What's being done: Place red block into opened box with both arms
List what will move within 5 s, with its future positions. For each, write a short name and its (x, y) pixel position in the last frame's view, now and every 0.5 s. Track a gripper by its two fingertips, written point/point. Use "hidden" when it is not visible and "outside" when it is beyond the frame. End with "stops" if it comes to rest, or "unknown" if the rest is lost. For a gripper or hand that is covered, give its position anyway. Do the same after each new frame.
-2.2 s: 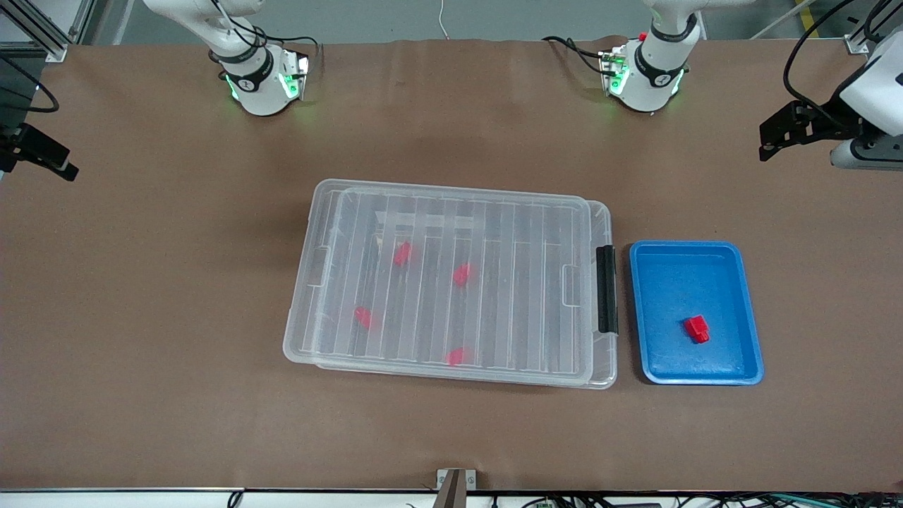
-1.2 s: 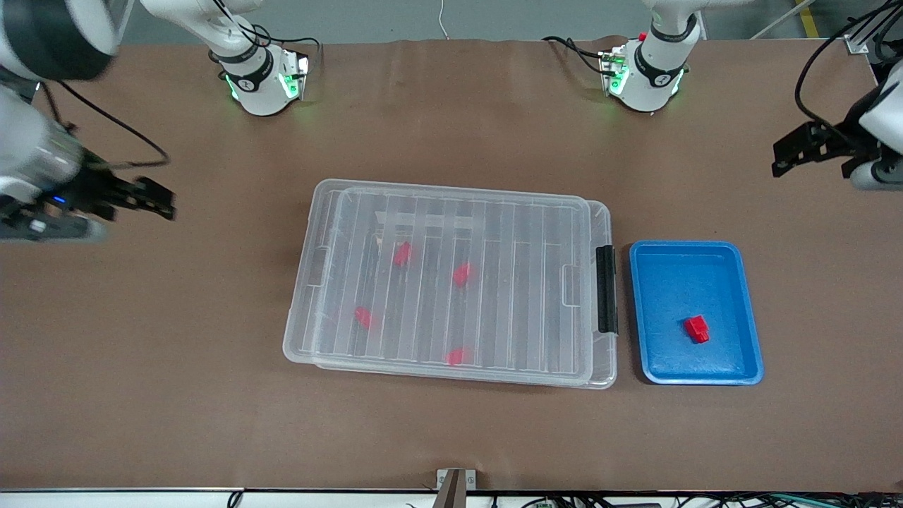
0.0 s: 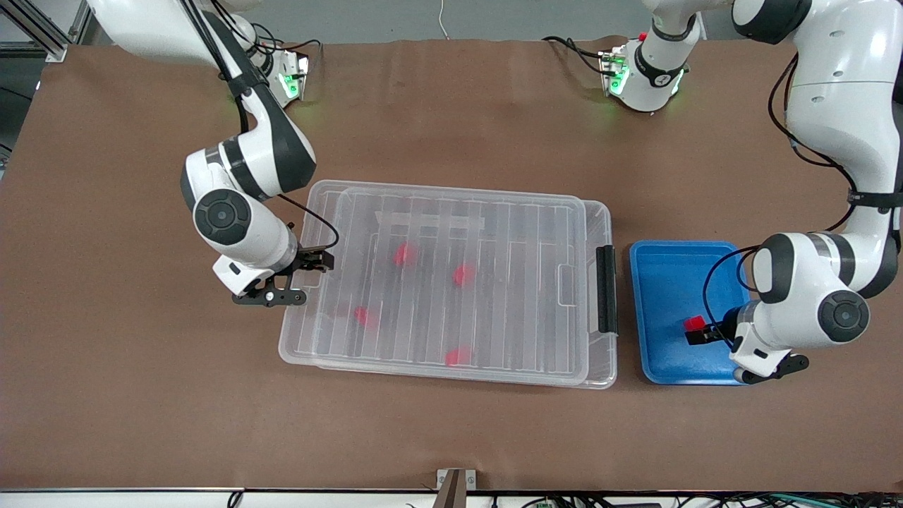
clear plastic lid: (440, 281) (438, 282) (426, 282) (397, 280) (369, 278) (348, 277) stops
red block: (697, 329) (696, 330) (684, 326) (651, 314) (619, 302) (595, 294) hidden hidden hidden hidden (536, 298)
robot's left gripper: (691, 336)/(728, 325) (682, 334)/(709, 324) (692, 336)/(705, 332) (697, 328)/(713, 324) (631, 297)/(649, 295) (575, 291)/(592, 290) (547, 294)/(563, 294) (528, 296)/(542, 296) (524, 301)/(545, 302) (553, 299)/(601, 298) (657, 268)/(715, 256)
robot's right gripper: (279, 268)/(322, 268) (263, 271)/(306, 273) (243, 275)/(286, 276) (205, 274)/(248, 275) (166, 275)/(211, 274) (139, 279)/(188, 280) (29, 228)/(90, 238) (8, 168)/(69, 182) (17, 180)/(71, 194) (23, 182)/(76, 195) (59, 211)/(100, 214)

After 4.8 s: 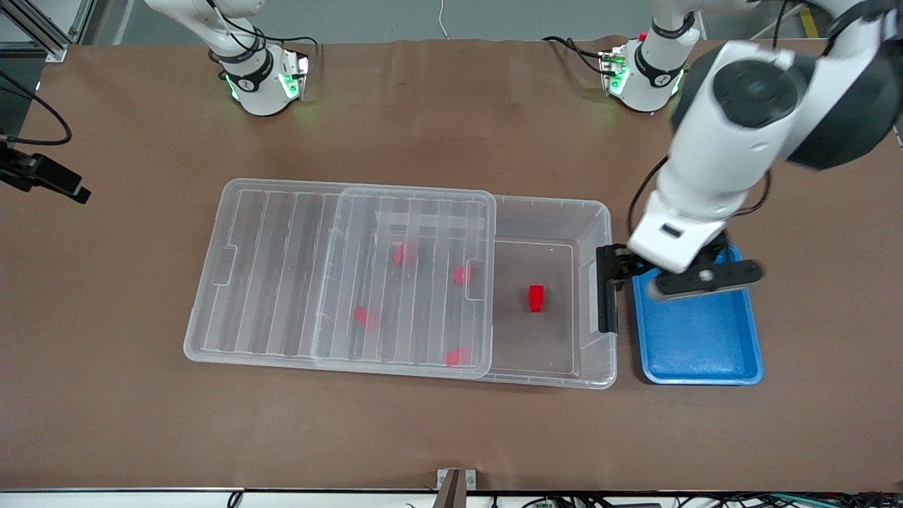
clear plastic lid: (348, 277) (348, 277) (351, 277) (358, 277) (393, 278) (422, 280) (437, 282) (444, 282) stops
robot's left gripper: (617, 285)/(673, 277) (734, 234)/(792, 220) (765, 203)/(832, 199) (792, 166)/(860, 166) (790, 162)/(858, 163) (788, 162)/(855, 163) (785, 161)/(853, 162) (785, 161)/(853, 162) (785, 161)/(852, 162) (783, 157)/(850, 157) (784, 156)/(850, 155)
robot's right gripper: (33, 187)/(85, 198) (124, 262)/(137, 261) (179, 267)/(180, 267) (214, 265)/(215, 265) (249, 267)/(249, 267) (280, 271)/(280, 271) (295, 272)/(295, 272) (298, 273)/(299, 273) (265, 276)/(281, 273) (108, 231)/(154, 236) (5, 167)/(61, 177)

